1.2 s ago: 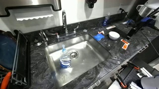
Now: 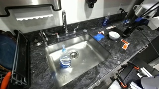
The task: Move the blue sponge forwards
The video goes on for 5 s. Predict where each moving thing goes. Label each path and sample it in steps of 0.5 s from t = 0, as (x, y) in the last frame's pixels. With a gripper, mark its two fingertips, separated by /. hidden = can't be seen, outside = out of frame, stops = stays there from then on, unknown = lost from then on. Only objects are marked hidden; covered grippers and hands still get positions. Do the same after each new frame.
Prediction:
blue sponge: (99, 37) (99, 37) (99, 37) (99, 37) (99, 37) (99, 37) (99, 37) (99, 37) (99, 37) (99, 35) (101, 32)
gripper: (129, 33)/(123, 37) (119, 32)/(115, 36) (111, 32)/(107, 36) (106, 34)/(101, 38) (104, 34)/(99, 38) (102, 35)/(98, 39) (100, 36)/(95, 40) (100, 37)/(95, 41) (99, 38)/(97, 39) (100, 38)/(99, 38) (102, 31)/(102, 32)

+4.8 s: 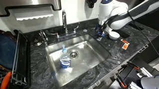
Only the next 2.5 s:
blue sponge: (99, 33) (103, 31) (107, 34) (110, 37) (109, 39) (109, 42)
gripper: (101, 34)/(101, 34) (104, 30)/(104, 30) (110, 33)/(110, 33) (114, 35)/(115, 36) (114, 36)/(114, 37) (112, 39)/(114, 40)

